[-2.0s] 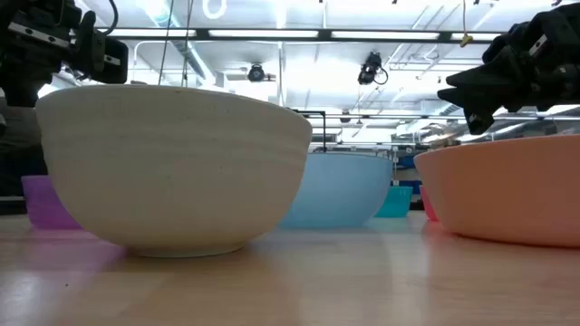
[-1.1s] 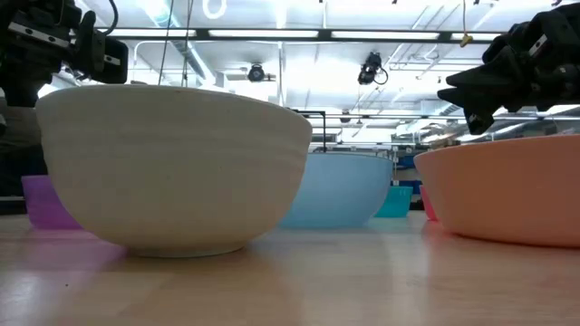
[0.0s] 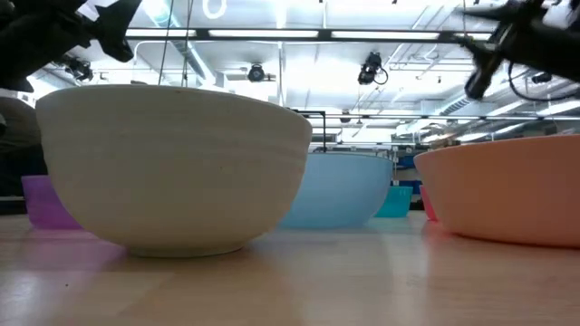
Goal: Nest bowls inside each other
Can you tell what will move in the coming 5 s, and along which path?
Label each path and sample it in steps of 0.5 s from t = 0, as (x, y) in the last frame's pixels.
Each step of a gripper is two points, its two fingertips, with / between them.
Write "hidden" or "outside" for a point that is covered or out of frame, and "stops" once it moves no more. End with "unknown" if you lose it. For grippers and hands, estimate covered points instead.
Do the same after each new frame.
robot's left gripper: outside outside outside outside outside outside outside outside outside (178, 11)/outside (185, 39)/(190, 29)
robot's right gripper: (453, 10)/(444, 27) outside outside outside outside outside outside outside outside (487, 27)/(492, 37) (556, 76)/(568, 91)

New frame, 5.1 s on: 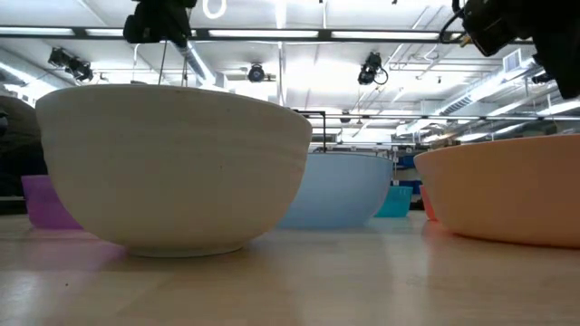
orange bowl: (540, 190) (540, 190) (540, 190) (531, 161) (471, 118) (359, 120) (330, 144) (323, 174) (322, 180) stops
robot's left gripper: (185, 46)/(190, 37) (187, 60)/(192, 52) (187, 60)/(192, 53) (191, 59)/(196, 52) (207, 52)/(212, 44) (231, 21)/(236, 11) (228, 13)/(232, 3) (223, 20)/(228, 11) (147, 113)/(153, 112) (144, 156)/(151, 157) (143, 157)/(153, 158)
robot's right gripper: (555, 80)/(569, 96) (552, 142)/(572, 156) (545, 182)/(566, 196) (551, 191)/(553, 193) (484, 89)/(484, 89) (367, 125)/(367, 125) (347, 148)/(348, 148) (347, 122)/(356, 128) (378, 46)/(388, 53) (376, 47)/(386, 55) (360, 60)/(370, 69)

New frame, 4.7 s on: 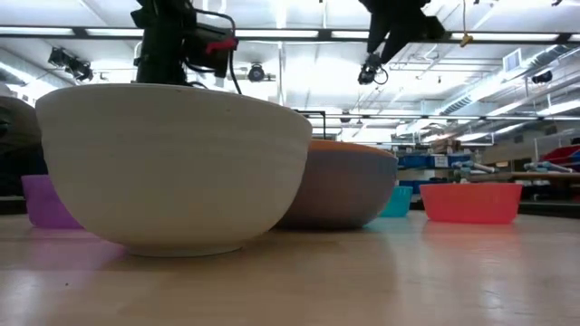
taupe bowl: hidden hidden hidden hidden (269, 73) hidden hidden hidden hidden hidden (324, 158)
purple translucent bowl: (72, 202) (72, 202) (48, 201) (24, 200) (0, 198) stops
robot's left gripper: (144, 156)/(150, 156) (145, 158)/(158, 158) (120, 195)/(134, 196) (170, 179)/(171, 179) (243, 90)/(243, 90) (248, 84)/(248, 84) (259, 105)/(271, 91) (258, 116)/(271, 102) (256, 123)/(270, 106) (262, 127)/(276, 110) (285, 71)/(298, 48)
robot's right gripper: (371, 54)/(381, 63) (357, 58)/(367, 68) (357, 58)/(367, 68) (357, 60)/(367, 69) (358, 60)/(369, 70) (389, 21)/(400, 30) (401, 17)/(412, 25) (396, 31)/(407, 38) (394, 37)/(404, 44) stops

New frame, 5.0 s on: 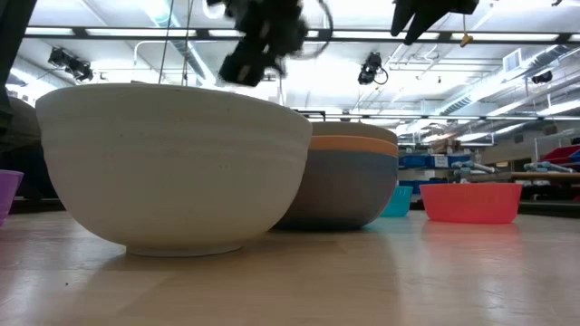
teal translucent bowl: (381, 201) (381, 201) (381, 201) (381, 201) (388, 200) (387, 178) (354, 124) (334, 92) hidden hidden hidden
robot's left gripper: (285, 71)/(298, 48) (245, 14)/outside (207, 18)/(213, 3) (207, 21)/(213, 8) (206, 22)/(213, 10) (206, 24)/(212, 12) outside outside outside (151, 18)/(159, 4) (57, 69)/(63, 56)
robot's right gripper: (394, 38)/(405, 45) (396, 55)/(407, 61) (396, 97)/(406, 104) (367, 161)/(375, 166) (377, 204)/(383, 205) (376, 162)/(376, 162) (342, 26)/(342, 26) (321, 83)/(321, 88) (312, 70)/(316, 94) (315, 79)/(319, 101) (328, 104)/(334, 119)

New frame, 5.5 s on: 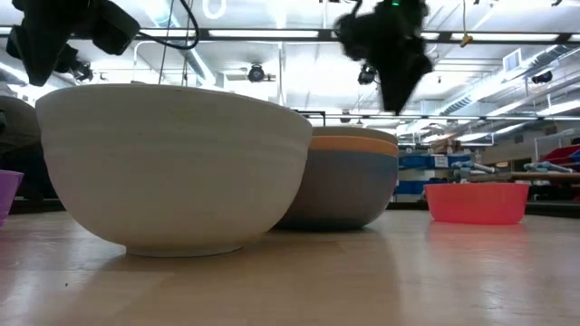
white bowl: (174, 169) (174, 169) (174, 169) (174, 169) (174, 169) (174, 169) (162, 167) (150, 164) (143, 163) stops
robot's left gripper: (39, 84)/(45, 68) (49, 86)/(55, 70) (75, 82)/(82, 63) (95, 74)/(103, 52) (158, 36)/(167, 6) (161, 33)/(170, 3) (162, 35)/(171, 5) (163, 36)/(173, 6) (164, 36)/(174, 7) (192, 13)/outside (196, 11)/outside
robot's right gripper: (386, 112)/(394, 115) (435, 102)/(441, 102) (447, 94)/(454, 96) (433, 90)/(441, 95) (346, 85)/(355, 103) (350, 149)/(361, 162) (349, 178)/(361, 188) (353, 183)/(353, 184) (323, 112)/(323, 112) (337, 152)/(337, 152) (337, 164)/(341, 165)

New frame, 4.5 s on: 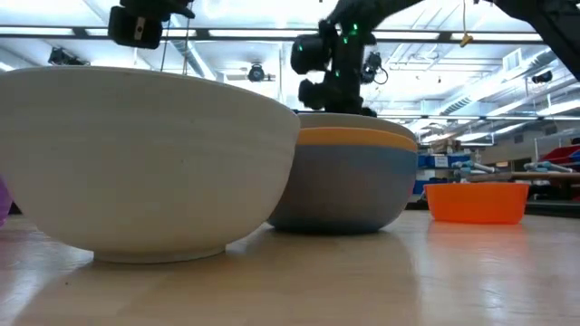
white bowl: (143, 163) (143, 163) (143, 163) (143, 163) (143, 163) (143, 163) (221, 33) (289, 78) (308, 141) (324, 151) (324, 151)
robot's left gripper: (192, 13)/outside (196, 11)/outside (196, 11)/outside (115, 36)/(124, 1) (114, 119)/(134, 94) (131, 169)/(152, 149) (184, 28)/(185, 26) (243, 114)/(245, 113) (263, 119)/(272, 110) (266, 106)/(277, 93) (250, 38)/(257, 26)
robot's right gripper: (337, 152)/(337, 152) (337, 164)/(341, 165) (334, 153)/(341, 156) (345, 66)/(351, 74) (404, 18)/(410, 27) (407, 19)/(412, 28) (402, 24)/(408, 32) (390, 23)/(397, 31) (390, 22)/(397, 31) (398, 30)/(406, 37) (446, 115)/(451, 119)

